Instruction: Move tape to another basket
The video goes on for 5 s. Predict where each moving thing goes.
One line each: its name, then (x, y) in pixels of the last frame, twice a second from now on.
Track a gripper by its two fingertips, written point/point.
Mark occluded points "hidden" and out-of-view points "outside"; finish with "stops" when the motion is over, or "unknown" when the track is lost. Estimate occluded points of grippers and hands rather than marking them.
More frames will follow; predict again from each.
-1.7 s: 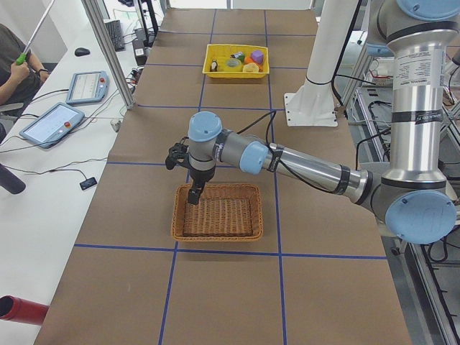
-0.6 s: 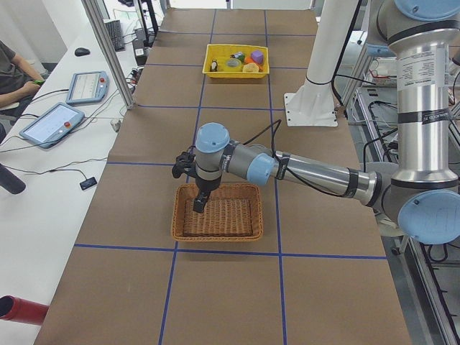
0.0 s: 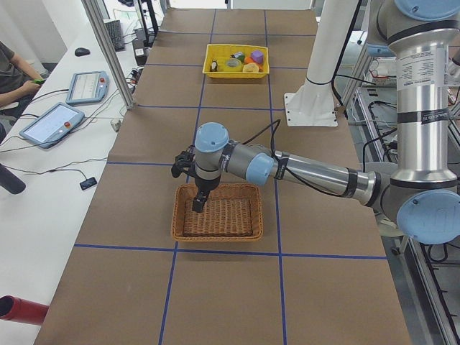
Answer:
yellow tape roll: (233, 65) (233, 65) (233, 65) (233, 65) (233, 65) (233, 65) (233, 65) (233, 65) (233, 65) (229, 63) (222, 59)
robot's left gripper: (199, 210)/(210, 189) (198, 208)/(209, 187) (198, 208)/(209, 188) (199, 208)/(210, 188) (199, 208)/(210, 188) (198, 208)/(209, 188) (199, 208)/(210, 188) (199, 208)/(210, 188) (198, 207)/(209, 187) (198, 205)/(208, 185) (202, 179)/(209, 160)
robot's right gripper: (226, 6)/outside (226, 7)/(220, 2) (227, 8)/(222, 3) (229, 17)/(224, 13) (224, 38)/(219, 33) (228, 58)/(221, 52) (231, 63)/(224, 58) (231, 65)/(224, 60) (230, 65)/(228, 63) (227, 59)/(226, 58) (221, 58)/(220, 57)

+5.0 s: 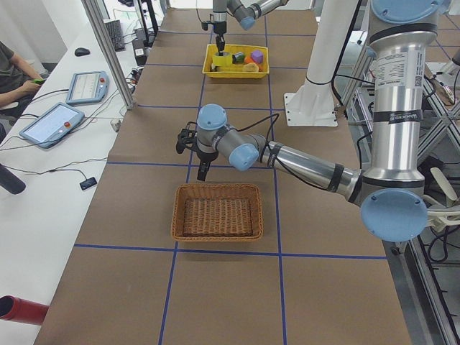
yellow tape roll: (222, 59) (226, 62) (229, 62) (231, 62) (230, 63) (230, 63) (230, 62) (230, 60) (232, 61) stops
robot's left gripper: (202, 179)/(209, 160) (207, 140)/(210, 121) (217, 106)/(216, 86) (218, 102)/(218, 83) (220, 88)/(218, 68) (222, 75)/(219, 55) (222, 72)/(218, 53) (225, 69)/(221, 51) (230, 68)/(226, 51) (232, 63)/(229, 47) (231, 61)/(229, 48)
robot's right gripper: (221, 58)/(220, 57) (224, 62)/(223, 62) (229, 64)/(228, 65) (229, 67)/(229, 68) (232, 74)/(231, 76) (229, 71)/(229, 73) (229, 69)/(229, 72) (230, 69)/(231, 72) (231, 70)/(231, 73) stops

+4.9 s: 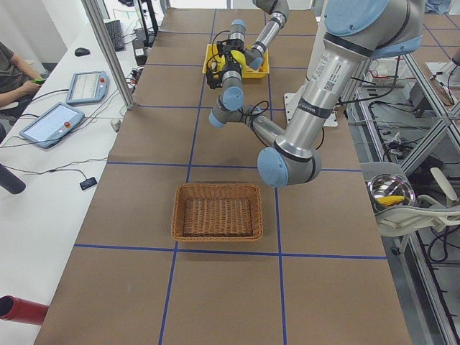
yellow tape roll: (234, 61) (234, 61) (233, 62) (224, 71) (207, 90) (201, 119) (202, 155) (204, 190) (205, 197) (206, 203) (214, 208)
robot's left gripper: (231, 61)/(229, 47) (231, 60)/(229, 50) (231, 57)/(230, 53) (230, 60)/(230, 56) (210, 84)/(210, 80) (190, 120)/(189, 115) (196, 161)/(195, 156) (203, 180)/(202, 175) (202, 191)/(201, 186) (205, 194)/(204, 189) (216, 202)/(216, 197)
robot's right gripper: (234, 70)/(234, 74) (233, 70)/(234, 73) (231, 64)/(234, 75) (232, 60)/(235, 74) (232, 61)/(231, 74) (228, 60)/(226, 71) (218, 53)/(216, 62) (208, 42)/(208, 49) (200, 30)/(202, 36) (202, 29)/(203, 31) (202, 28)/(202, 28)

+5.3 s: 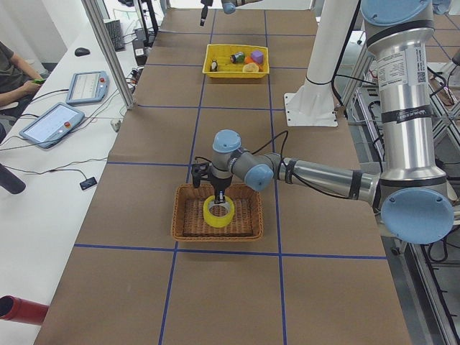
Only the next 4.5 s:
robot's left gripper: (218, 203)/(218, 199) (219, 202)/(219, 198) (219, 204)/(219, 200) (219, 203)/(218, 195) (217, 199)/(218, 182) (211, 201)/(216, 182) (208, 217)/(214, 197) stops
robot's right gripper: (201, 26)/(200, 25) (200, 24)/(199, 21) (201, 21)/(199, 18) (203, 18)/(201, 14) (209, 17)/(206, 12) (218, 15)/(215, 10) (224, 10)/(220, 4) stops

